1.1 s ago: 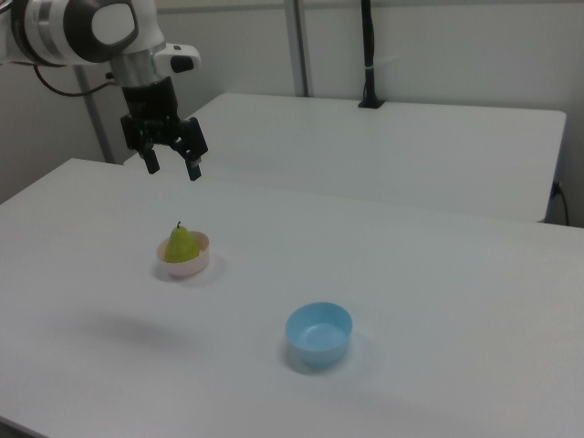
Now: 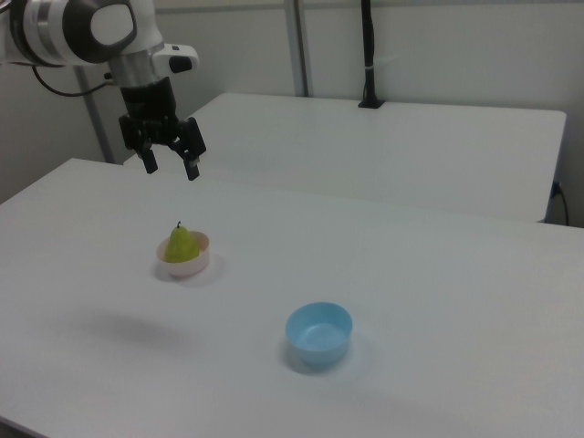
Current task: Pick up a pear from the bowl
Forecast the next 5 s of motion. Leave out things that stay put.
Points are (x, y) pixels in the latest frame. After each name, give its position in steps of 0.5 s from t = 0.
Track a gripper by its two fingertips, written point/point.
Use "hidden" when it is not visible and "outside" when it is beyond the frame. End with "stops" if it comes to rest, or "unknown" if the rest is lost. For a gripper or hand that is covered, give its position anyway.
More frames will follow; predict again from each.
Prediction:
green pear: (182, 248) (182, 248) (182, 248) (182, 248) (182, 248) (182, 248) (182, 248) (182, 247) (191, 228) (204, 201) (228, 219)
gripper: (194, 177)/(156, 171) (187, 178)/(149, 172) (179, 191)/(142, 187) (191, 219)/(155, 216) (192, 234)/(158, 232) (195, 246)/(164, 245) (198, 250)/(167, 250) (194, 252)/(172, 251) (190, 231)/(167, 231) (210, 202)/(186, 202) (264, 226)/(239, 226)

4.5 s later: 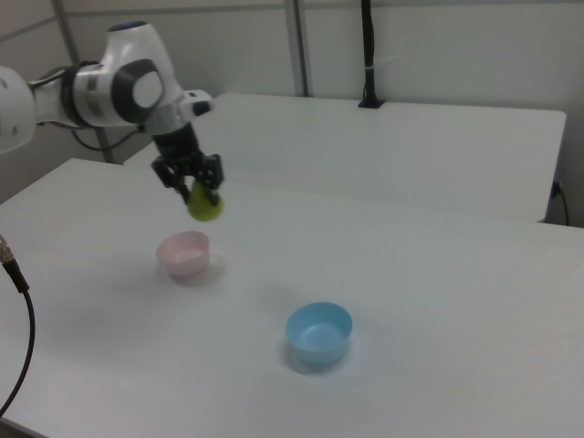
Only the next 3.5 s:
green pear: (204, 200) (229, 221) (254, 241) (266, 257) (266, 263) stops
gripper: (214, 203)/(190, 203) (265, 228)/(241, 227) (276, 252)/(252, 251) (278, 258)/(252, 257) (282, 237)/(245, 237) (240, 193)/(202, 192) (207, 169)/(167, 168) (196, 169)/(155, 166)

